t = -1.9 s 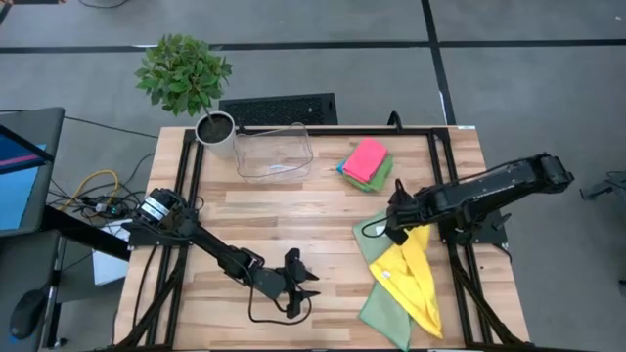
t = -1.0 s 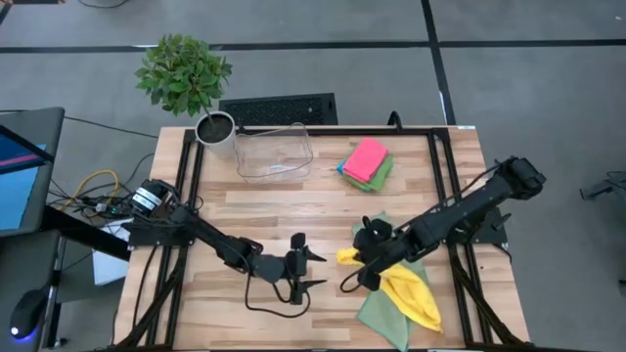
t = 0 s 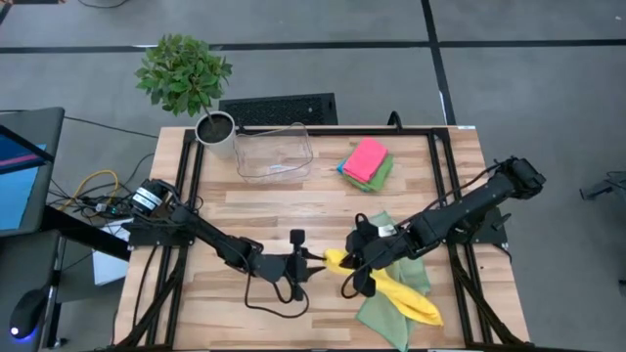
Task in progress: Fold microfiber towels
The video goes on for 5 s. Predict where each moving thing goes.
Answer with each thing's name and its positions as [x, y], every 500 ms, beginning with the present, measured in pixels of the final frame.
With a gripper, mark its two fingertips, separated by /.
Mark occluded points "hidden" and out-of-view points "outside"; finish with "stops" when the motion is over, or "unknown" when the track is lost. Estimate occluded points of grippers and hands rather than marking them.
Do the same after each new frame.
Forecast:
yellow towel: [391, 288] [378, 293] [365, 297] [351, 301] [351, 301] [351, 301] [351, 301] [351, 301] [351, 301] [350, 300] [343, 296]
robot's left gripper: [326, 259]/[326, 266] [305, 271]/[305, 271] [288, 296]/[288, 296] [286, 296]/[286, 296] [287, 295]/[287, 295] [288, 294]/[288, 294] [289, 294]/[289, 296] [291, 289]/[289, 304] [290, 282]/[286, 296] [290, 275]/[289, 284] [280, 267]/[280, 267]
robot's right gripper: [341, 266]/[341, 264] [346, 266]/[347, 261] [329, 271]/[329, 258] [322, 279]/[321, 265] [324, 282]/[323, 269] [325, 274]/[325, 273] [329, 283]/[329, 283] [346, 312]/[346, 312] [359, 316]/[359, 316] [359, 316]/[359, 316] [348, 282]/[348, 282]

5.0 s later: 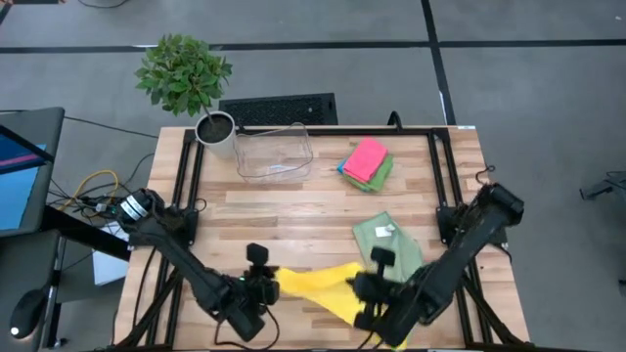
yellow towel: [343, 296] [310, 225] [290, 184] [293, 213] [297, 243] stops
robot's left gripper: [280, 267]/[280, 267] [259, 210]/[259, 210] [241, 166]/[241, 166] [249, 237]/[249, 237] [249, 281]/[249, 281] [261, 231]/[261, 231] [259, 227]/[259, 227] [264, 226]/[264, 226] [267, 225]/[267, 225] [266, 213]/[266, 223] [263, 200]/[265, 213]
robot's right gripper: [348, 282]/[348, 282] [344, 189]/[344, 189] [337, 160]/[337, 160] [340, 247]/[340, 247] [335, 276]/[335, 276] [341, 228]/[341, 228] [341, 222]/[341, 222] [343, 222]/[343, 222] [342, 219]/[343, 217] [341, 217]/[345, 211] [341, 230]/[346, 220]

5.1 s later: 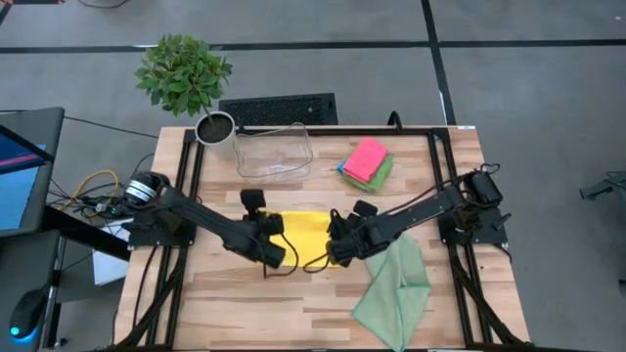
yellow towel: [299, 239] [297, 236] [298, 236] [299, 237] [303, 240] [307, 242] [307, 243] [308, 243] [300, 242] [300, 246] [305, 256]
robot's left gripper: [262, 197]/[263, 209] [271, 209]/[273, 224] [279, 240]/[281, 255] [273, 246]/[276, 260] stops
robot's right gripper: [341, 232]/[346, 222] [332, 234]/[337, 224] [333, 257]/[335, 248] [332, 268]/[333, 261] [340, 273]/[342, 263] [339, 276]/[339, 265] [343, 278]/[344, 265] [343, 271]/[343, 270] [318, 262]/[318, 260] [318, 267]/[318, 265] [332, 299]/[332, 292]

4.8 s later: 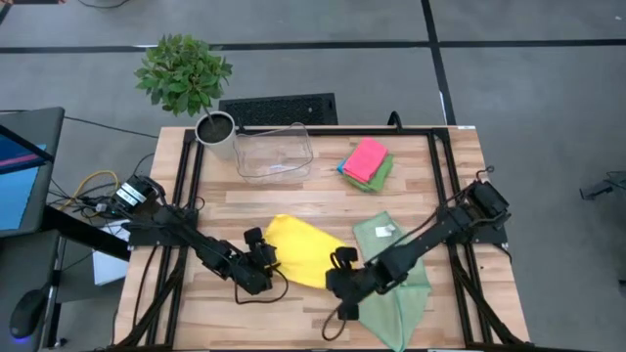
robot's left gripper: [276, 248]/[279, 262] [276, 251]/[278, 266] [275, 246]/[279, 260] [268, 240]/[273, 253] [271, 240]/[275, 254] [274, 241]/[278, 255] [277, 243]/[281, 257] [282, 250]/[287, 264] [285, 255]/[290, 269] [289, 242]/[294, 255] [291, 239]/[297, 252]
robot's right gripper: [328, 289]/[328, 284] [316, 295]/[317, 285] [309, 304]/[310, 300] [314, 300]/[314, 296] [341, 256]/[342, 254] [344, 257]/[345, 255] [338, 252]/[339, 250] [326, 282]/[326, 281] [322, 307]/[322, 306] [320, 289]/[320, 288] [343, 297]/[343, 295]

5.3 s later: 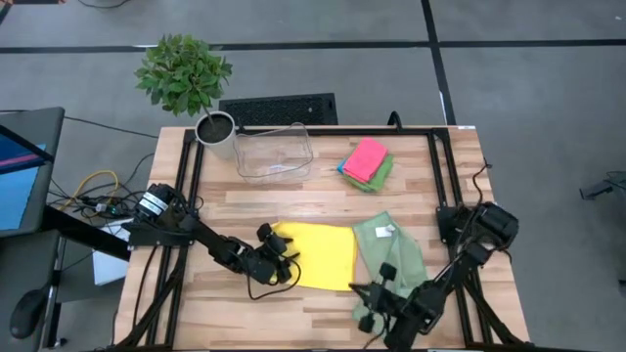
robot's left gripper: [293, 240]/[299, 253] [296, 242]/[302, 255] [300, 243]/[305, 257] [297, 259]/[299, 271] [293, 261]/[295, 270] [293, 270]/[294, 274] [293, 271]/[293, 274] [282, 264]/[282, 267] stops
robot's right gripper: [349, 286]/[350, 285] [348, 277]/[349, 276] [357, 275]/[358, 272] [351, 292]/[355, 279] [357, 293]/[362, 283] [356, 286]/[356, 284] [336, 283]/[336, 281] [347, 292]/[348, 290] [347, 303]/[348, 296] [348, 312]/[350, 298] [349, 305]/[350, 302]

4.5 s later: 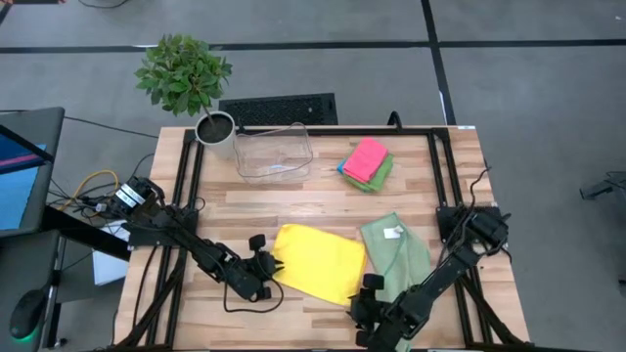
yellow towel: [318, 263] [314, 261] [311, 259] [299, 258] [292, 260] stops
robot's left gripper: [283, 264]/[284, 267] [283, 263]/[283, 266] [283, 263]/[283, 266] [283, 261]/[283, 264] [283, 260]/[284, 263] [283, 259]/[284, 262] [283, 258]/[283, 261] [275, 247]/[275, 250] [273, 265]/[273, 269] [262, 261]/[263, 265] [263, 267]/[263, 271]
robot's right gripper: [348, 312]/[350, 298] [349, 305]/[350, 302] [328, 293]/[328, 292] [303, 286]/[303, 284] [291, 289]/[291, 287] [281, 291]/[281, 289] [277, 287]/[276, 278] [281, 288]/[279, 271] [287, 295]/[283, 279] [284, 290]/[283, 281] [277, 272]/[277, 267]

